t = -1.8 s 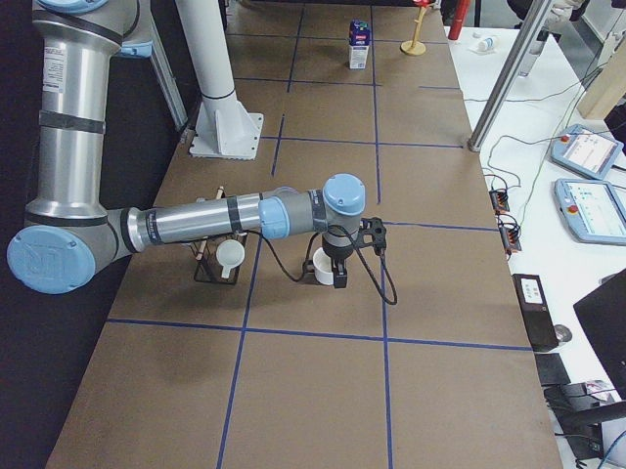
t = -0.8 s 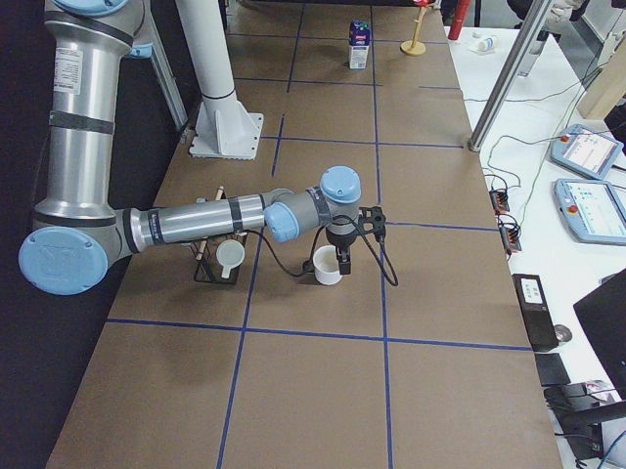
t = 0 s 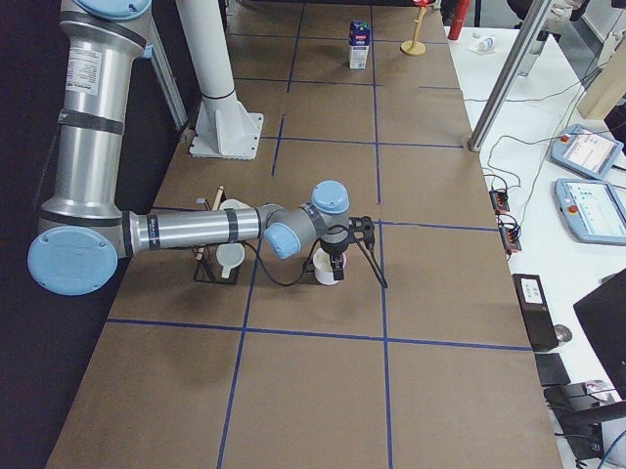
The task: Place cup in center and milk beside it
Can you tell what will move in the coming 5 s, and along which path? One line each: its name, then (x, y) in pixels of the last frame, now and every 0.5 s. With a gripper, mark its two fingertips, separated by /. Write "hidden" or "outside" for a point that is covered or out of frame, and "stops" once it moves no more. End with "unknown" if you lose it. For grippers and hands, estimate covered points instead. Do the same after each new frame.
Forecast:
white mug with dark handle: (327, 266) (327, 266) (330, 260) (339, 241) (345, 209) (350, 175) (355, 142) stops
robot's right gripper: (336, 249)/(339, 275) (332, 267)/(337, 293) (332, 276)/(334, 285) (341, 254)/(341, 256) (367, 185)/(367, 187) (365, 146)/(365, 147) (356, 144)/(356, 145) (356, 147)/(355, 148) (355, 144)/(355, 148) (370, 121)/(369, 138) (393, 153)/(399, 173)

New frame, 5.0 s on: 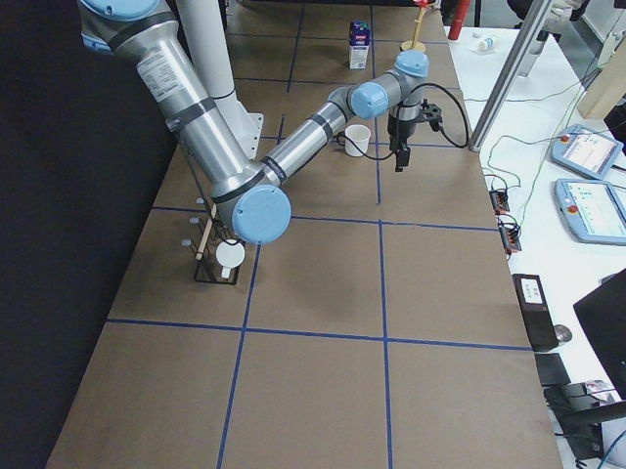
blue and white milk carton: (359, 45) (359, 45) (359, 45) (359, 45) (359, 45) (359, 45) (365, 57) (371, 69) (368, 83) (363, 97) (357, 111)
robot's left gripper: outside outside (365, 5)/(364, 13) (360, 15)/(362, 24) (357, 25)/(358, 35) (358, 31)/(358, 39) (371, 33)/(371, 38) (372, 57)/(372, 62) (368, 87)/(368, 93) (358, 100)/(357, 106) (361, 89)/(360, 103)
robot's right gripper: (393, 154)/(399, 174) (375, 219)/(387, 245) (350, 256)/(360, 285) (349, 257)/(358, 288) (347, 259)/(356, 289) (346, 259)/(355, 289) (345, 260)/(354, 290) (344, 262)/(353, 292) stops

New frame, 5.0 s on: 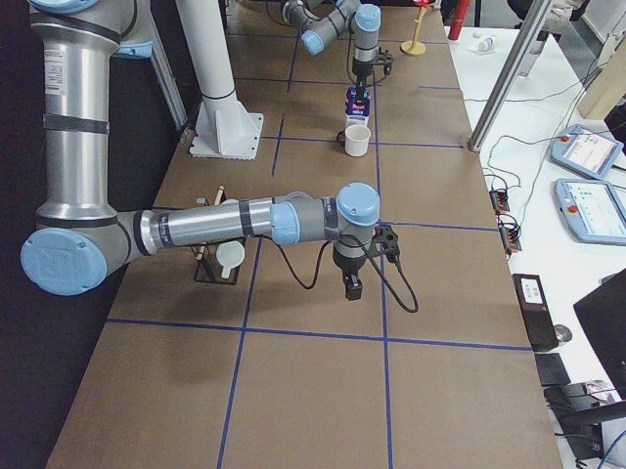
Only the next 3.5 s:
robot's left gripper: (362, 88)/(360, 103) (378, 51)/(375, 63) (382, 18)/(377, 28) (365, 4)/(362, 13) outside/(346, 5) stops

